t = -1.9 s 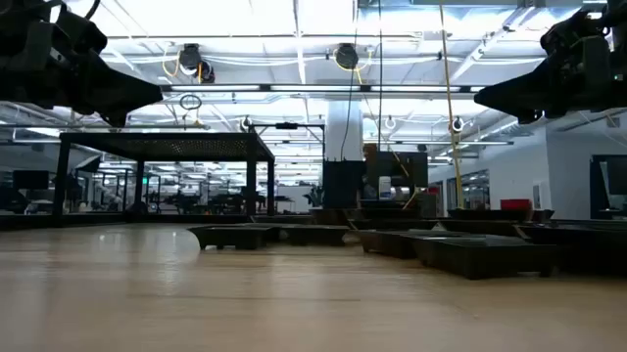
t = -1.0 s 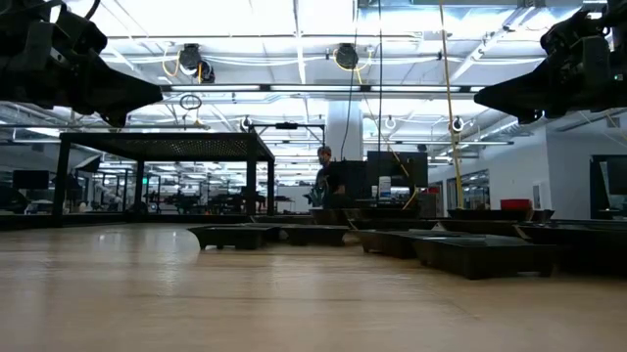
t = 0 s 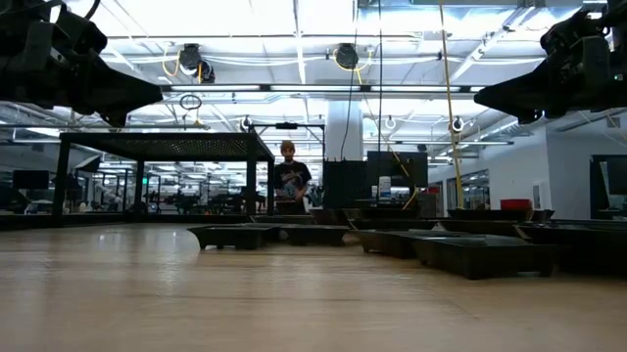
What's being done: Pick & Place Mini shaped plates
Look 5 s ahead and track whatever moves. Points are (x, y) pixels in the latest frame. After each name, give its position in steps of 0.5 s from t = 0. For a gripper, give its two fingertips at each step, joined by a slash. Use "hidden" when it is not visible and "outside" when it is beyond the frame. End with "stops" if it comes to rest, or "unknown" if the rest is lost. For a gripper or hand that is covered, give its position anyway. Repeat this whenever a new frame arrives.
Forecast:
robot's right gripper: (484, 114)/(480, 117) (484, 114)/(480, 117) (484, 114)/(480, 117) (484, 114)/(480, 118) (484, 114)/(480, 117) (484, 114)/(480, 118) (484, 114)/(480, 117) (486, 107)/(482, 115) (484, 107)/(482, 119) (478, 113)/(478, 123) (483, 127)/(491, 137)

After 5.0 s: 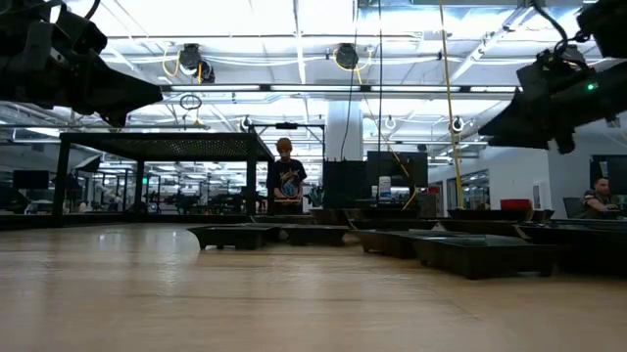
small black plate: (520, 216) (520, 216) (520, 216) (480, 190) (440, 163) (422, 127) (388, 107) (355, 109) (337, 113) stops
robot's left gripper: (163, 96)/(159, 93) (163, 97)/(159, 93) (163, 97)/(159, 93) (163, 97)/(159, 93) (163, 97)/(159, 93) (164, 88)/(160, 84) (170, 49)/(167, 42) (264, 74)/(270, 69) (335, 76)/(343, 80) (324, 91)/(332, 95) (321, 95)/(328, 100)
robot's right gripper: (484, 131)/(494, 140) (523, 204)/(541, 205) (516, 210)/(529, 211) (513, 208)/(514, 208) (462, 152)/(462, 152) (444, 119)/(444, 119) (413, 105)/(413, 105) (363, 108)/(363, 108) (360, 110)/(360, 110) (360, 110)/(360, 110) (358, 104)/(358, 104)

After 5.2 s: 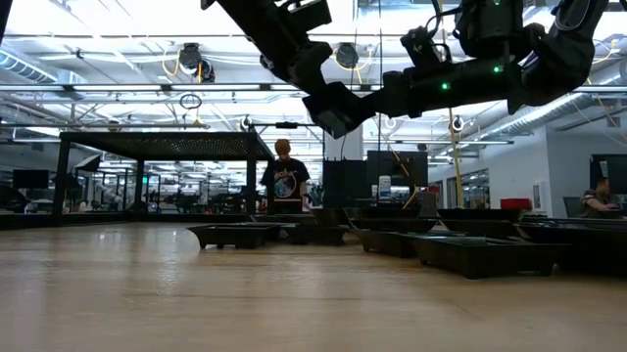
small black plate: (335, 110) (330, 107) (293, 96) (212, 64) (184, 97) (174, 125) (167, 132) stops
robot's left gripper: (321, 96)/(328, 99) (322, 95)/(323, 95) (306, 80)/(307, 80) (201, 58)/(201, 58) (165, 94)/(166, 94) (161, 119)/(161, 119) (159, 134)/(160, 134) (154, 123)/(164, 122) (197, 77)/(203, 68) (242, 26)/(237, 13) (241, 79)/(234, 66)
robot's right gripper: (358, 104)/(358, 104) (357, 104)/(359, 104) (363, 68)/(373, 70) (387, 69)/(398, 72) (387, 69)/(398, 73) (387, 69)/(398, 73) (387, 71)/(398, 74) (387, 71)/(398, 74) (384, 86)/(394, 89) (413, 166)/(416, 166) (466, 205)/(467, 202)

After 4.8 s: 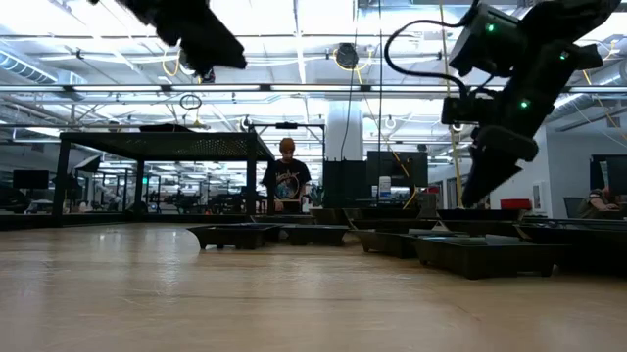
small black plate: (478, 217) (478, 217) (478, 217) (478, 217) (476, 216) (466, 213) (447, 197) (417, 166) (390, 130) (381, 115) (379, 110)
robot's left gripper: (247, 67)/(241, 55) (242, 85)/(235, 72) (247, 103)/(241, 92) (248, 103)/(242, 91) (248, 103)/(242, 91) (249, 103)/(242, 92) (249, 102)/(242, 91) (250, 100)/(244, 89) (251, 99)/(245, 88) (258, 89)/(252, 77) (279, 71)/(285, 72)
robot's right gripper: (463, 203)/(464, 199) (471, 207)/(472, 205) (484, 224)/(484, 220) (475, 219)/(475, 217) (475, 219)/(475, 218) (461, 211)/(461, 211) (445, 183)/(445, 183) (418, 152)/(418, 152) (394, 115)/(394, 115) (389, 90)/(389, 90) (397, 86)/(397, 86)

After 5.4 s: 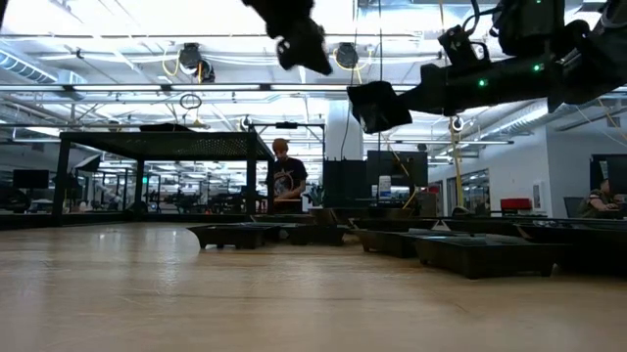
small black plate: (378, 107) (374, 101) (374, 88) (373, 86) (371, 83) (368, 81) (364, 79) (358, 73) (343, 59) (271, 46) (204, 80)
robot's left gripper: (325, 53)/(330, 72) (349, 56)/(359, 74) (355, 64)/(367, 78) (345, 45)/(358, 58) (353, 59)/(364, 70) (346, 66)/(357, 81) (348, 67)/(357, 79) (352, 72)/(352, 72) (335, 49)/(336, 49) (262, 42)/(263, 42) (185, 77)/(185, 77)
robot's right gripper: (391, 102)/(392, 102) (388, 96)/(388, 96) (387, 85)/(387, 85) (388, 86)/(388, 86) (386, 83)/(386, 83) (380, 79)/(380, 79) (380, 80)/(380, 80) (380, 82)/(380, 82) (376, 80)/(384, 87) (378, 64)/(386, 72) (378, 65)/(386, 72)

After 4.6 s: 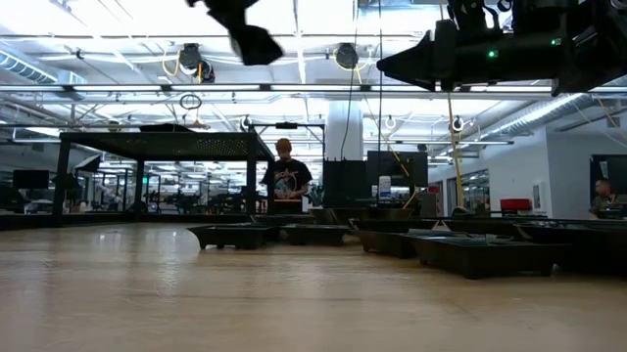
small black plate: (256, 45) (191, 89) (182, 108) (173, 127) stops
robot's left gripper: (245, 42)/(245, 43) (180, 90)/(180, 90) (164, 117)/(164, 117) (160, 117)/(167, 117) (195, 70)/(202, 64) (206, 48)/(211, 40) (214, 66)/(220, 59) stops
robot's right gripper: (378, 65)/(386, 72) (378, 65)/(386, 72) (378, 65)/(385, 72) (378, 65)/(385, 72) (378, 67)/(385, 75) (376, 152)/(387, 156) (387, 198)/(396, 204) (383, 204)/(391, 209) (385, 206)/(390, 208) (383, 203)/(388, 207) (382, 211)/(387, 215)

